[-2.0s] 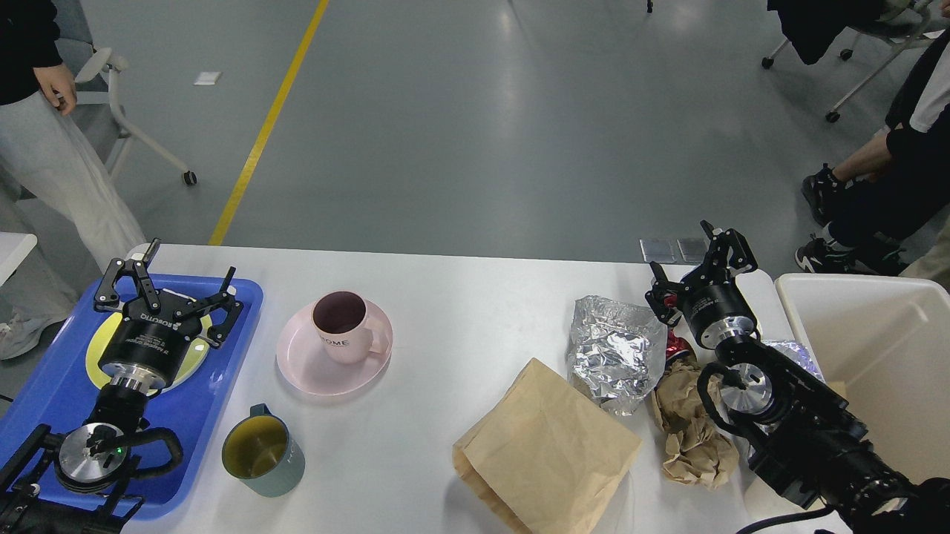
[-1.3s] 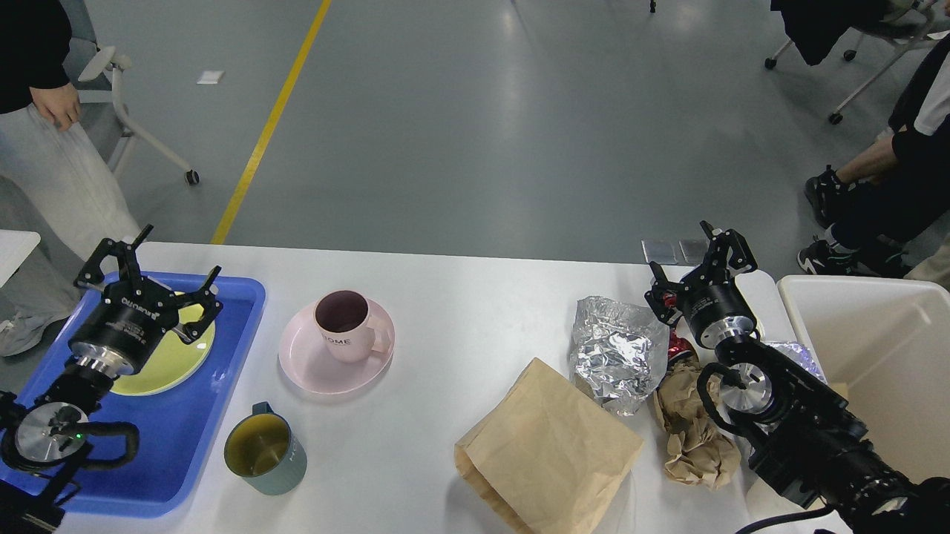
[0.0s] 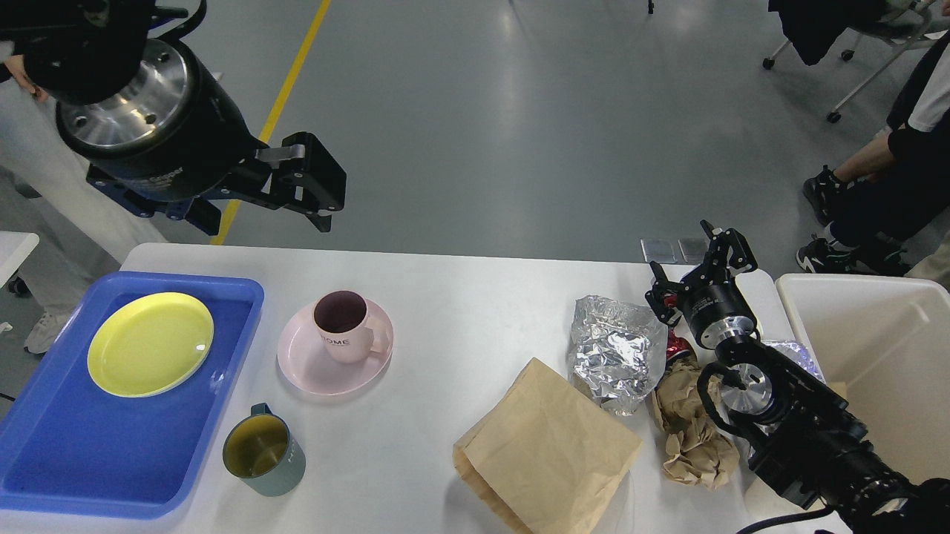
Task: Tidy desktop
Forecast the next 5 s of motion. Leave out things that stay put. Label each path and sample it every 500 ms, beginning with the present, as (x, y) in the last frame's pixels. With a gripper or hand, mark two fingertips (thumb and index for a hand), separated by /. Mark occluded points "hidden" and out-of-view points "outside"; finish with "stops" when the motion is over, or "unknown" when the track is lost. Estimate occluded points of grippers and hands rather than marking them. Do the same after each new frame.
teal mug: (263, 451) (263, 451) (263, 451) (263, 451) (263, 451) (261, 457) (250, 426) (193, 341) (57, 361) (1, 402) (18, 421)
human hand on the right: (33, 92)/(42, 99) (115, 75)/(125, 85) (112, 68)/(129, 90) (123, 73)/(134, 91) (147, 80)/(154, 92) (156, 83)/(162, 93) (156, 84)/(161, 94) stops
robot's left gripper: (324, 211)/(224, 213) (263, 260)/(163, 274) (223, 415)/(151, 434) (237, 447)/(174, 464) (257, 452)/(230, 460) (231, 471)/(231, 471) (211, 436)/(211, 436) (172, 338)/(172, 338) (17, 376)/(17, 376) outside outside

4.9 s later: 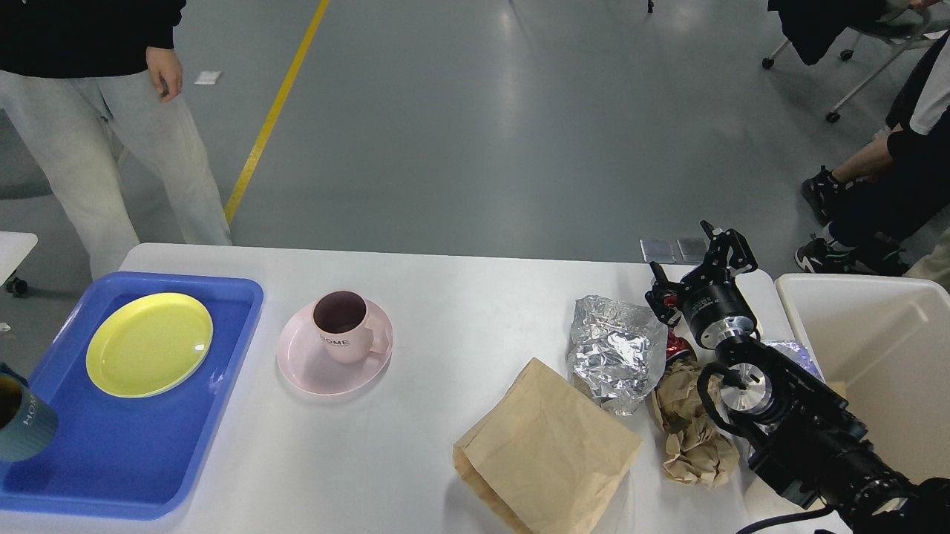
teal mug: (16, 418) (23, 431) (29, 440) stops
robot's left gripper: outside outside (18, 423)/outside outside (184, 266)/(100, 282) (295, 239)/(196, 242) (247, 238)/(157, 259) (295, 295)/(241, 327) (341, 301)/(294, 331) (335, 313)/(292, 342) (322, 334)/(300, 348)

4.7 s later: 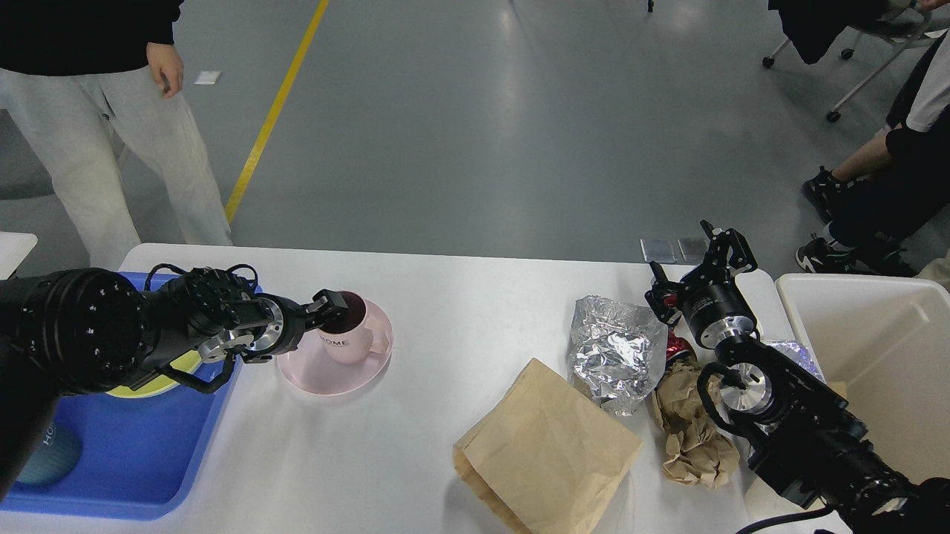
pink mug: (346, 326) (335, 331) (328, 332) (325, 317) (288, 302) (216, 339) (125, 411) (121, 438) stops
human hand on the right: (159, 86)/(165, 98) (159, 86)/(165, 98) (159, 86)/(165, 98) (158, 88)/(164, 100) (159, 87)/(166, 98) (167, 76)/(174, 86) (168, 63)/(174, 72) stops
robot's left gripper: (329, 315)/(295, 337) (313, 339)/(303, 346) (300, 346)/(300, 346) (304, 334)/(304, 334) (262, 304)/(262, 304) (187, 331)/(187, 331) (85, 414)/(85, 414) (86, 441)/(86, 441) (116, 426)/(45, 445) (99, 419)/(22, 438) (215, 273)/(129, 284)

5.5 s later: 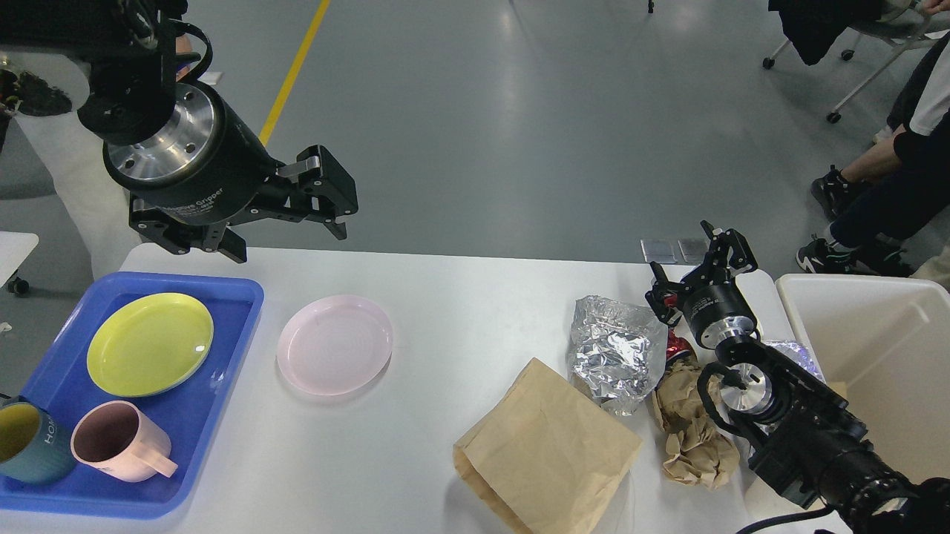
pink plate: (334, 347) (334, 347) (334, 347) (334, 347) (334, 347) (338, 348) (352, 347) (323, 294) (227, 263) (132, 299) (126, 324)
robot's left gripper: (338, 222)/(248, 241) (297, 273)/(237, 311) (291, 349)/(253, 394) (303, 353)/(279, 392) (303, 369)/(292, 385) (302, 391)/(302, 391) (312, 393)/(312, 393) (268, 320)/(268, 320) (177, 296)/(177, 296) (66, 340)/(66, 340) (57, 357)/(57, 357)

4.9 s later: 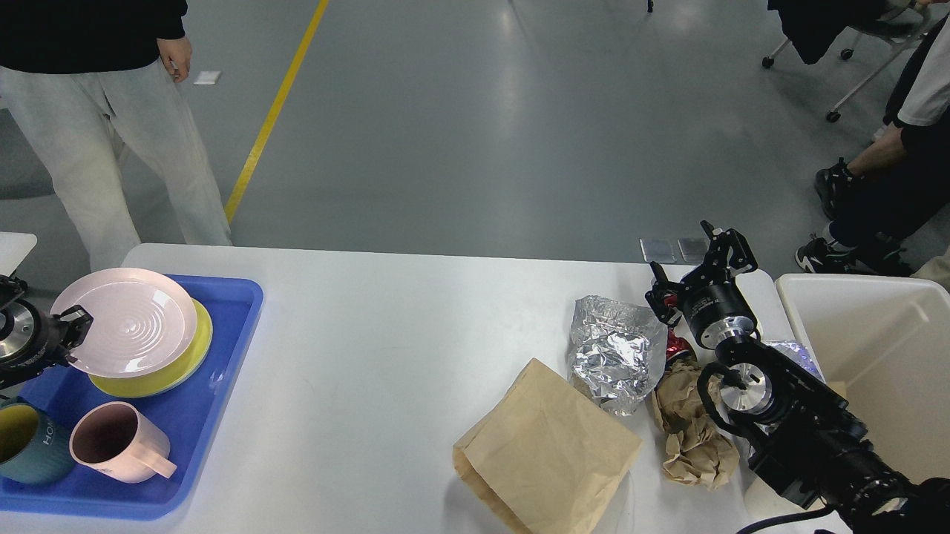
pink plate: (125, 322) (134, 343) (137, 343) (137, 343) (137, 343) (144, 344) stops
robot's left gripper: (56, 356)/(56, 356) (74, 330)/(20, 371) (75, 269)/(26, 317) (89, 152)/(139, 204) (107, 215)/(182, 234) (93, 225)/(167, 246) (160, 230)/(226, 252) (193, 237)/(256, 262) stops
robot's right gripper: (701, 218)/(655, 256) (701, 218)/(655, 256) (701, 218)/(655, 256) (701, 218)/(655, 256) (701, 218)/(655, 256) (701, 218)/(655, 256) (701, 218)/(656, 256) (701, 218)/(655, 256) (701, 218)/(655, 256) (700, 215)/(654, 254) (731, 202)/(684, 241)

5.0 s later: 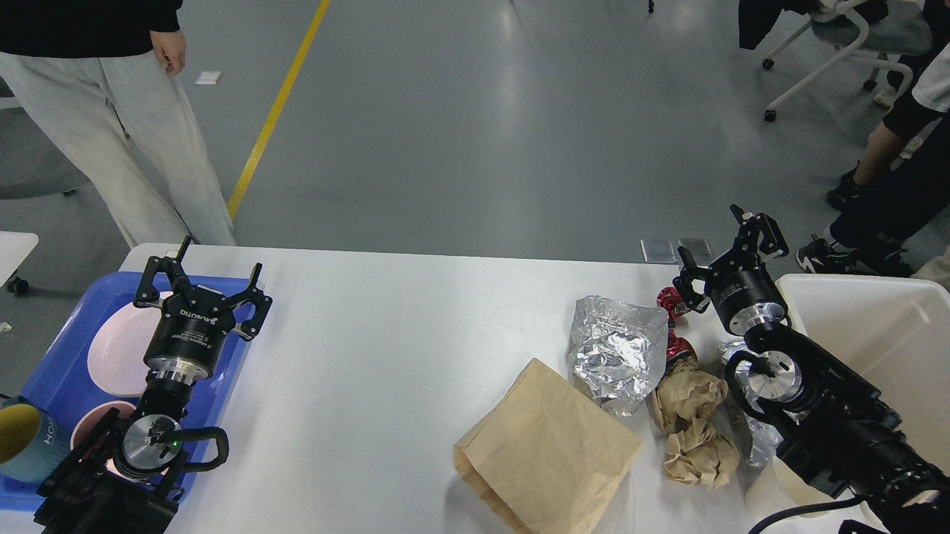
human hand on the right: (163, 65)/(171, 76) (196, 41)/(204, 52) (222, 25)/(230, 35) (233, 10)/(237, 19) (246, 15)/(252, 23) (246, 20)/(252, 30) stops
robot's right gripper: (730, 201)/(683, 240) (722, 197)/(675, 237) (728, 173)/(683, 216) (669, 210)/(701, 247) (656, 246)/(730, 232) (690, 283)/(783, 257) (692, 331)/(792, 336) (633, 377)/(719, 377) (534, 422)/(599, 442) (574, 411)/(639, 441) (559, 450)/(618, 484)

